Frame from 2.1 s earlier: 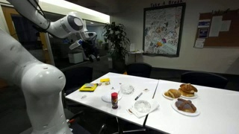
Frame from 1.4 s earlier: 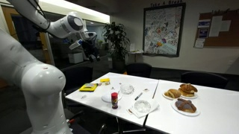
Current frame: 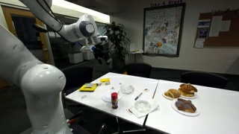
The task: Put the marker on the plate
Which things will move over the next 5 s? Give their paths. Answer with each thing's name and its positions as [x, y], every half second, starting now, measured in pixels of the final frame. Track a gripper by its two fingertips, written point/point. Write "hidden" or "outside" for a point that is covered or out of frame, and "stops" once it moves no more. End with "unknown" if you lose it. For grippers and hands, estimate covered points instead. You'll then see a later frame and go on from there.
gripper: [109, 64]/[102, 64] [114, 75]/[106, 72] [120, 76]/[111, 73] [124, 76]/[115, 74] [124, 76]/[114, 74] [125, 77]/[115, 75] [128, 83]/[119, 80] [132, 84]/[124, 81] [144, 91]/[134, 88] [149, 92]/[139, 90] [142, 92]/[132, 89]

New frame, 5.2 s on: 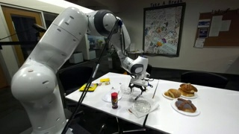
marker pen: [139, 96] [139, 96] [139, 96] [139, 96] [138, 94] [134, 87] [131, 80] [122, 76] [114, 79] [112, 84] [112, 90]
gripper: [141, 94]/[132, 92] [144, 96]/[135, 94] [143, 96]/[134, 93] [141, 98]/[134, 96] [141, 98]/[139, 97] [144, 93]/[143, 93] [141, 78]/[139, 78] [122, 74]/[121, 74] [113, 77]/[112, 77] [115, 85]/[113, 85] [112, 93]/[110, 93]

